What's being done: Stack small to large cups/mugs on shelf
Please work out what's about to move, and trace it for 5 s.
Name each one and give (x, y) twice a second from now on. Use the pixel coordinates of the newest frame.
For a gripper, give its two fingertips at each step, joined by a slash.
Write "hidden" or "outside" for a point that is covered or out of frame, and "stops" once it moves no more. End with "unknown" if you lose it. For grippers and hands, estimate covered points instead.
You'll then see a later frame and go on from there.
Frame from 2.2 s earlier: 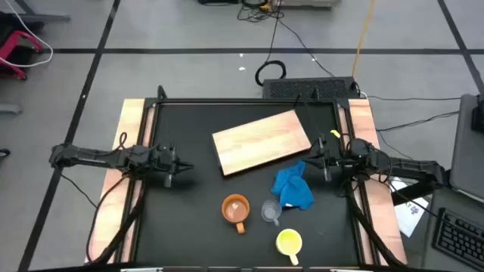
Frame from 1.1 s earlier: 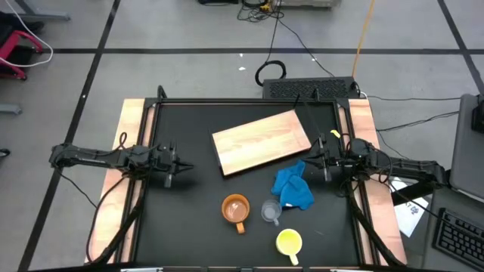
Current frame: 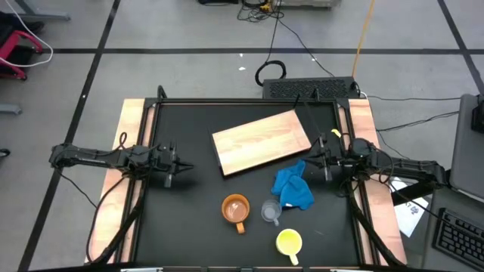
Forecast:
right gripper: (302, 159)/(302, 160) (302, 157)/(302, 159) (298, 152)/(298, 154) (289, 154)/(290, 156) (278, 171)/(279, 172) (272, 188)/(277, 191) (269, 191)/(282, 200) (268, 194)/(283, 204) (267, 199)/(283, 208) stops

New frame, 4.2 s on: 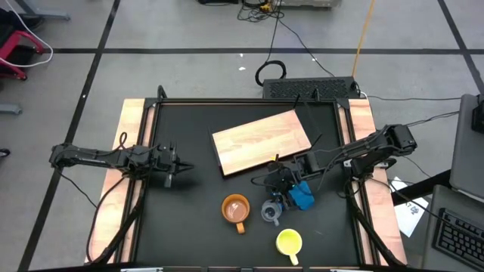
small clear plastic cup: (271, 212) (271, 212) (271, 212) (271, 212) (271, 212) (271, 212) (271, 212) (270, 212) (267, 212) (257, 210) (258, 202)
right gripper: (267, 200)/(283, 209) (267, 200)/(284, 210) (268, 200)/(285, 210) (267, 200)/(285, 210) (265, 202)/(283, 212) (265, 202)/(281, 212) (264, 203)/(280, 212) (263, 203)/(278, 212) (260, 202)/(275, 211) (252, 199)/(267, 208) (253, 191)/(267, 199)

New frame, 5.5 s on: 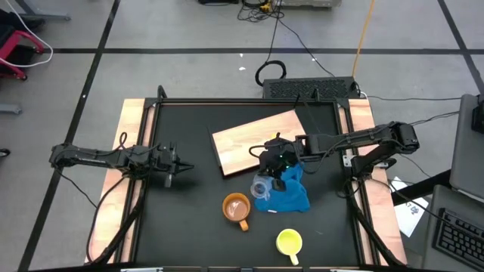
small clear plastic cup: (261, 187) (265, 182) (265, 182) (262, 171) (259, 159) (252, 156) (245, 155) (240, 155) stops
right gripper: (256, 177)/(270, 184) (259, 173)/(274, 180) (259, 173)/(274, 180) (256, 162)/(271, 168) (253, 150)/(268, 157) (247, 147)/(261, 154) (239, 146)/(253, 153) (234, 146)/(249, 152) stops

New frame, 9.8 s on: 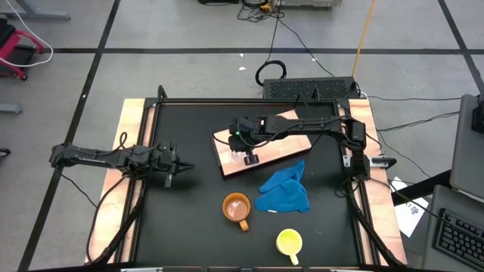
right gripper: (232, 150)/(247, 153) (235, 149)/(250, 152) (237, 148)/(252, 151) (237, 148)/(253, 151) (237, 146)/(253, 149) (236, 143)/(254, 147) (236, 140)/(255, 145) (239, 135)/(258, 140) (246, 122)/(264, 127) (252, 124)/(270, 129) (253, 130)/(271, 136)

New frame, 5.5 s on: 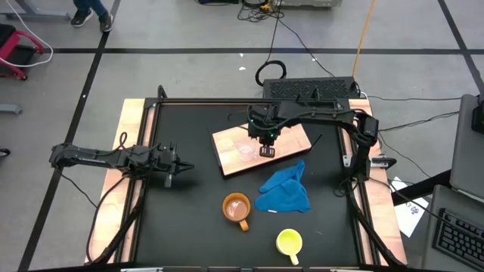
right gripper: (253, 138)/(271, 143) (251, 141)/(268, 146) (248, 145)/(266, 150) (248, 144)/(265, 149) (249, 141)/(265, 147) (249, 139)/(265, 145) (247, 139)/(264, 146) (245, 142)/(262, 149) (244, 144)/(261, 151) stops

